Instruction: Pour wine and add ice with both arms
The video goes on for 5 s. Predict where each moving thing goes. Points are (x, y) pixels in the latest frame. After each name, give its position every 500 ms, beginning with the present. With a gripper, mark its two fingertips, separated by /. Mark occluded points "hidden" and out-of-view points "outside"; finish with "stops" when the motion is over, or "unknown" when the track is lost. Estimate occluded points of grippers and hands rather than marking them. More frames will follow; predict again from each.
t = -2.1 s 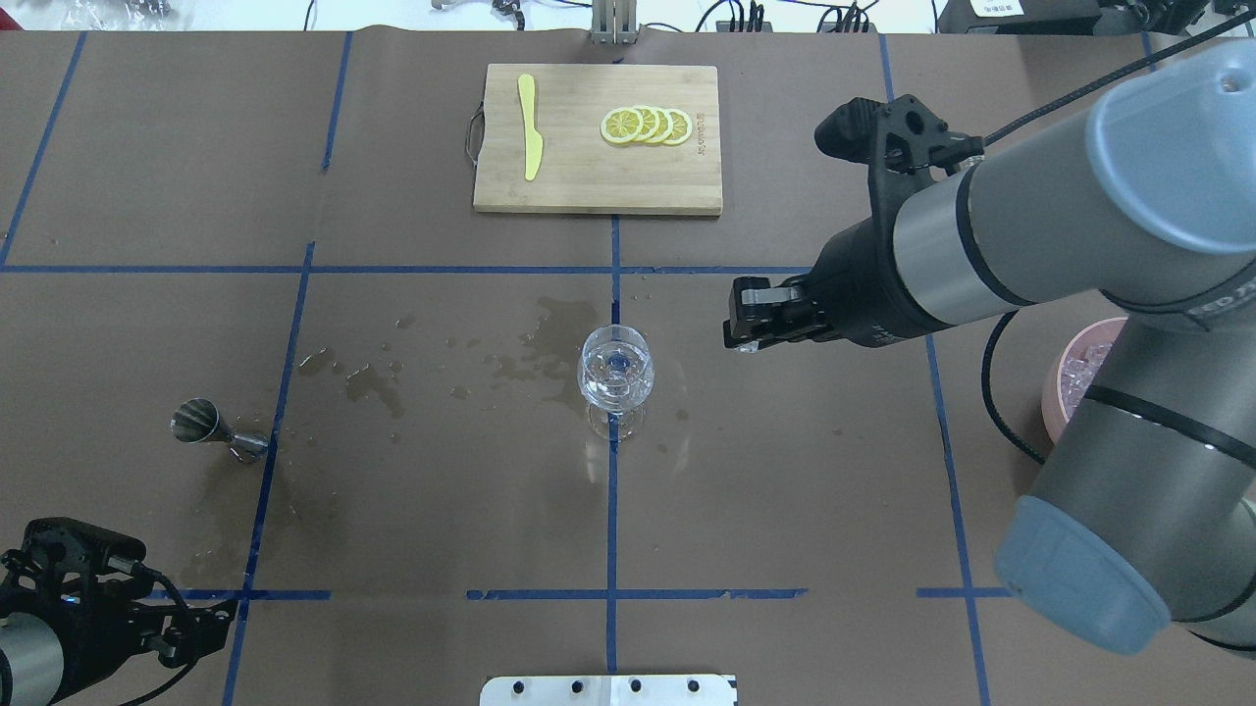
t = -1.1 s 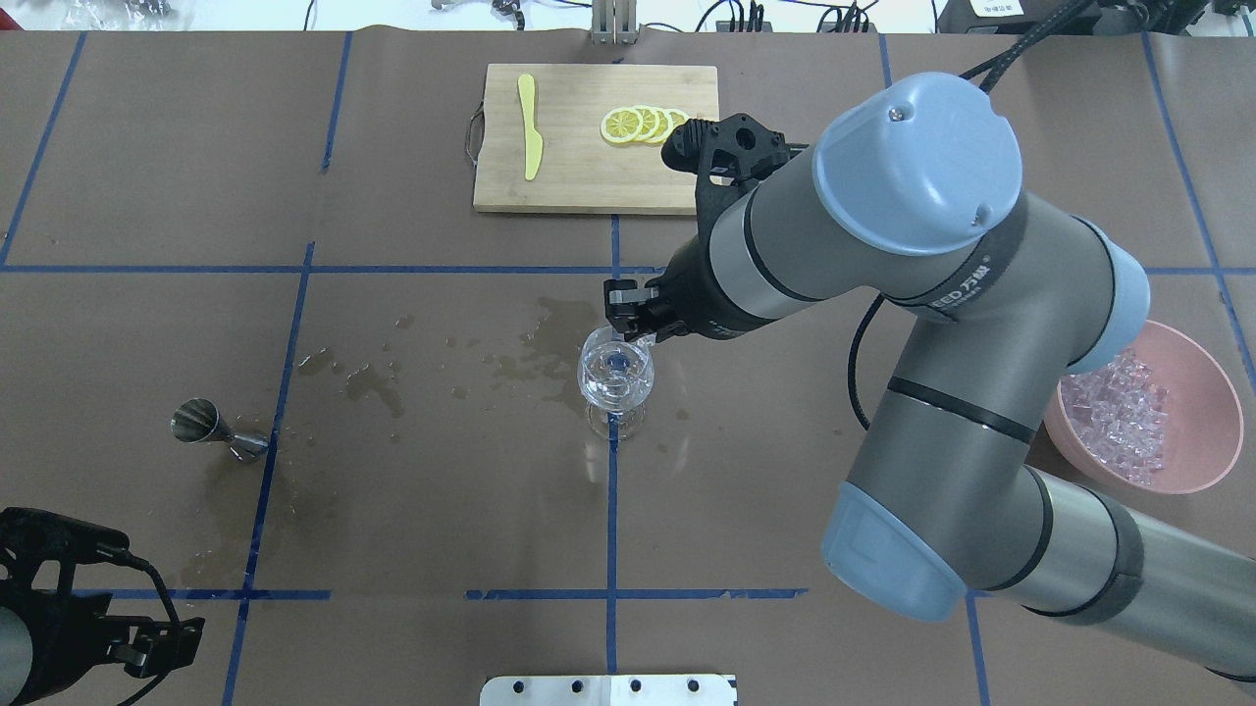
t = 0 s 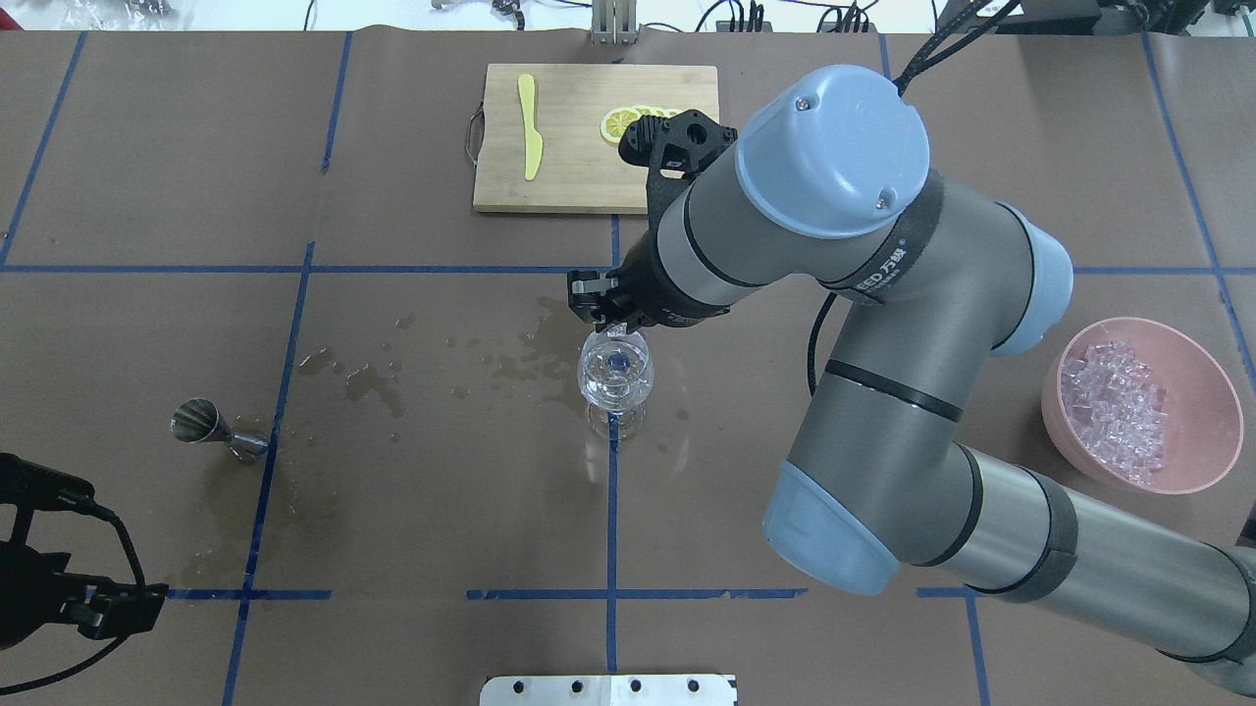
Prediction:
clear ice cube: (616, 329) (616, 361) stops
robot's left gripper: (67, 564)/(158, 595) (35, 509)/(125, 544) outside/(84, 441) outside/(73, 296) outside/(47, 198) outside outside outside outside outside outside
robot's right gripper: (600, 324)/(621, 324) (578, 322)/(641, 324) (566, 312)/(660, 317) (608, 276)/(705, 286) (730, 199)/(827, 210) (925, 176)/(1019, 166) (1134, 148)/(1225, 125) outside outside outside outside

